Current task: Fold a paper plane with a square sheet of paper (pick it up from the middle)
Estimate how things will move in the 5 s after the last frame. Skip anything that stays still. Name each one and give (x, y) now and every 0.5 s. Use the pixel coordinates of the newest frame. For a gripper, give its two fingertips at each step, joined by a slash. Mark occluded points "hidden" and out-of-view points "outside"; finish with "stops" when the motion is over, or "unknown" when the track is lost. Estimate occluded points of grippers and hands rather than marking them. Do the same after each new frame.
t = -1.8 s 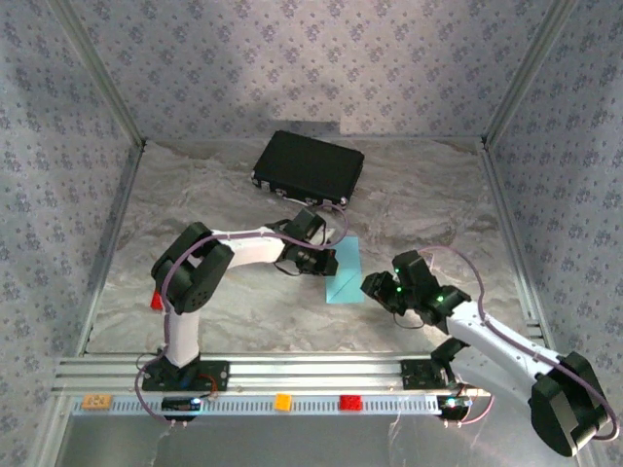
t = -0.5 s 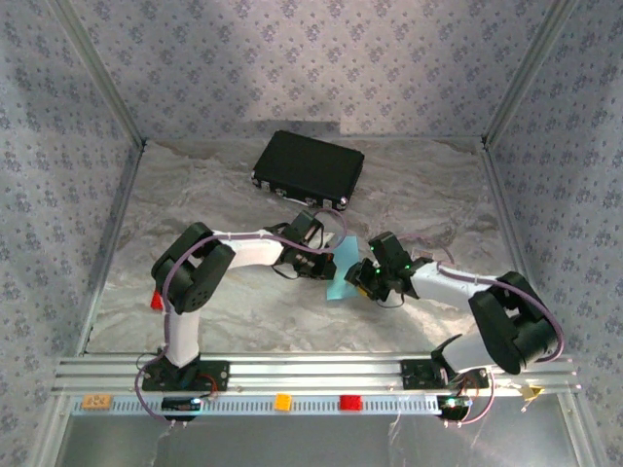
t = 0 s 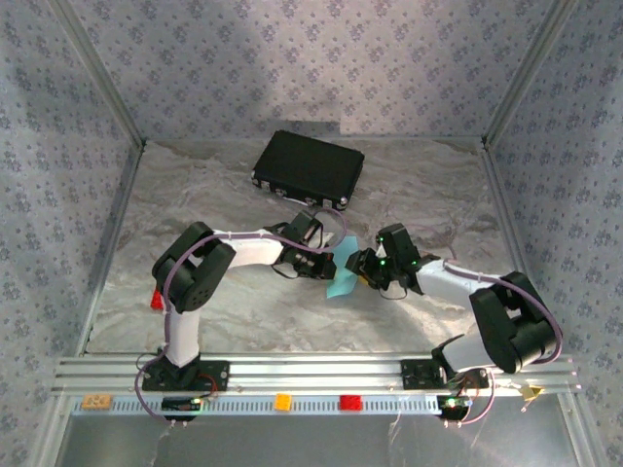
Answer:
light blue folded paper: (342, 267) (344, 269) (344, 270) (344, 270) (344, 270) (355, 263) (381, 256) (365, 261) (341, 266) stops
robot's left gripper: (334, 278)/(334, 278) (334, 277)/(334, 277) (334, 277)/(334, 277) (335, 277)/(335, 277) (334, 276)/(335, 276) (323, 259)/(333, 260) (296, 247)/(309, 248) (240, 241)/(255, 236) (229, 245)/(244, 239) (258, 256)/(268, 252) (295, 257)/(304, 255)
robot's right gripper: (347, 267)/(357, 275) (349, 266)/(358, 274) (352, 268)/(357, 273) (352, 267)/(356, 271) (355, 269)/(356, 270) (363, 264)/(363, 264) (388, 255)/(388, 255) (363, 257)/(364, 257) (313, 267)/(325, 264) (352, 261)/(362, 264) (359, 261)/(365, 264)

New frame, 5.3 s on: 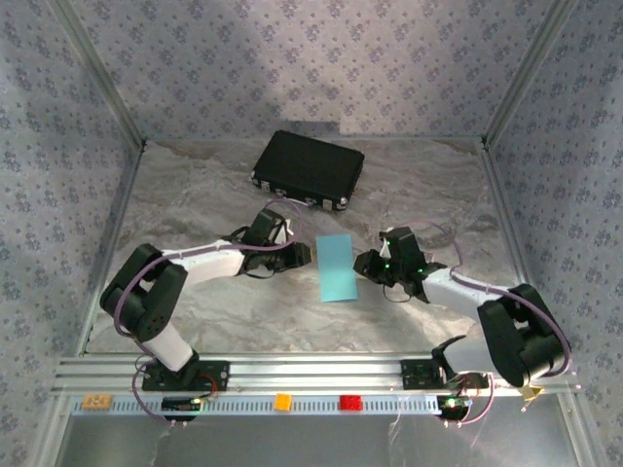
robot's left gripper: (300, 262)/(310, 259) (306, 267)/(315, 263) (312, 270)/(321, 266) (317, 273)/(322, 271) (320, 273)/(323, 271) (320, 271)/(320, 271) (318, 270)/(318, 270) (317, 270)/(317, 270) (317, 270)/(317, 270) (316, 271)/(316, 271) (296, 266)/(308, 260)
robot's right gripper: (355, 265)/(359, 267) (348, 266)/(349, 267) (346, 270)/(347, 271) (346, 270)/(347, 271) (346, 270)/(347, 271) (342, 264)/(350, 270) (320, 282)/(338, 272) (315, 306)/(327, 287) (317, 294)/(325, 284) (321, 290)/(323, 288) (322, 286)/(322, 286)

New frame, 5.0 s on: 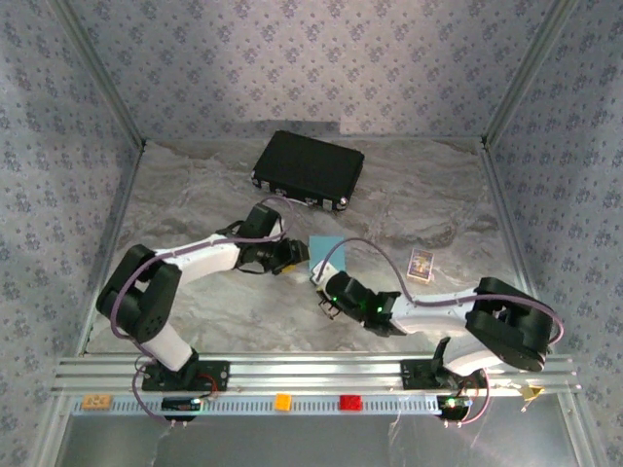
robot's left gripper: (296, 266)/(308, 260) (300, 251)/(306, 248) (318, 251)/(320, 250) (323, 259)/(324, 259) stops
robot's right gripper: (322, 286)/(322, 286) (320, 289)/(320, 289) (317, 294)/(317, 294) (319, 295)/(319, 295) (331, 290)/(331, 290) stops

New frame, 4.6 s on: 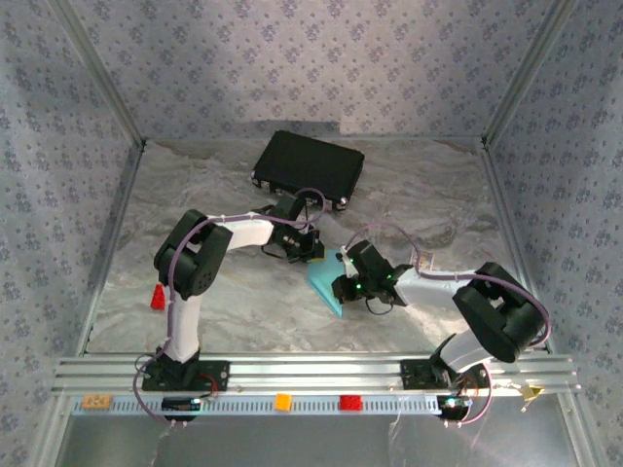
robot's left gripper: (323, 259)/(323, 259) (321, 257)/(322, 257) (309, 247)/(311, 247) (319, 266)/(319, 266) (321, 273)/(321, 273) stops
robot's right gripper: (335, 289)/(335, 289) (332, 287)/(333, 287) (332, 281)/(333, 281) (333, 280)/(334, 279) (333, 279)/(334, 279) (333, 280)/(335, 279) (332, 270)/(345, 269) (324, 287)/(325, 287) (318, 289)/(319, 289) (323, 296)/(324, 296) (329, 303)/(331, 303)

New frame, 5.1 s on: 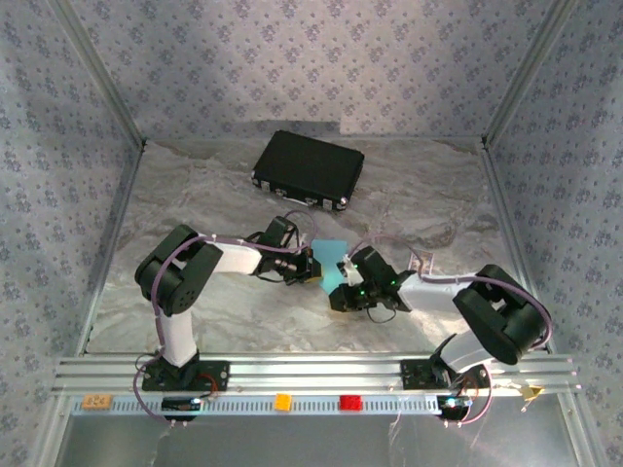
robot's left gripper: (322, 277)/(322, 277) (322, 277)/(322, 277) (322, 276)/(322, 276) (323, 276)/(323, 276) (321, 278)/(321, 278) (310, 267)/(310, 267) (309, 259)/(309, 259) (319, 273)/(319, 273) stops
robot's right gripper: (330, 304)/(332, 304) (324, 286)/(324, 286) (327, 291)/(327, 291) (327, 290)/(327, 290) (327, 290)/(327, 290) (328, 290)/(328, 290) (329, 291)/(329, 291) (328, 291)/(329, 291) (319, 284)/(319, 284) (330, 296)/(331, 296) (345, 305)/(346, 306)

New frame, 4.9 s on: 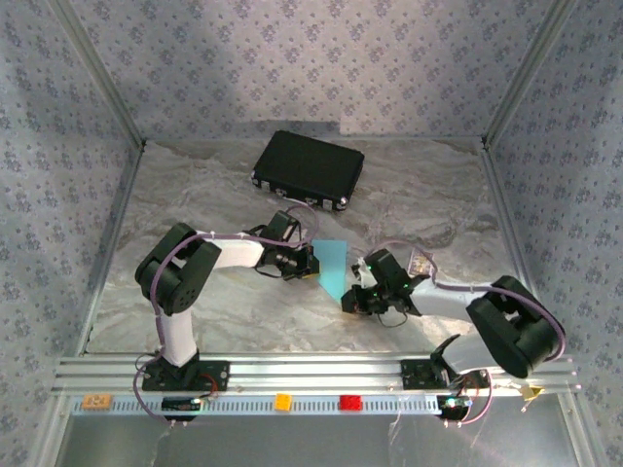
robot's left gripper: (318, 273)/(318, 273) (315, 279)/(315, 279) (308, 270)/(311, 269) (289, 265)/(295, 262) (292, 269)/(301, 265) (294, 273)/(303, 268) (296, 269)/(308, 261) (303, 268)/(313, 261) (311, 263)/(313, 262) stops
robot's right gripper: (341, 307)/(342, 307) (358, 282)/(366, 283) (349, 275)/(360, 276) (347, 274)/(359, 275) (337, 272)/(347, 274) (336, 272)/(340, 272) (339, 271)/(341, 272) (340, 270)/(341, 271) (339, 269)/(345, 271) (345, 263)/(366, 265) (328, 291)/(342, 281)

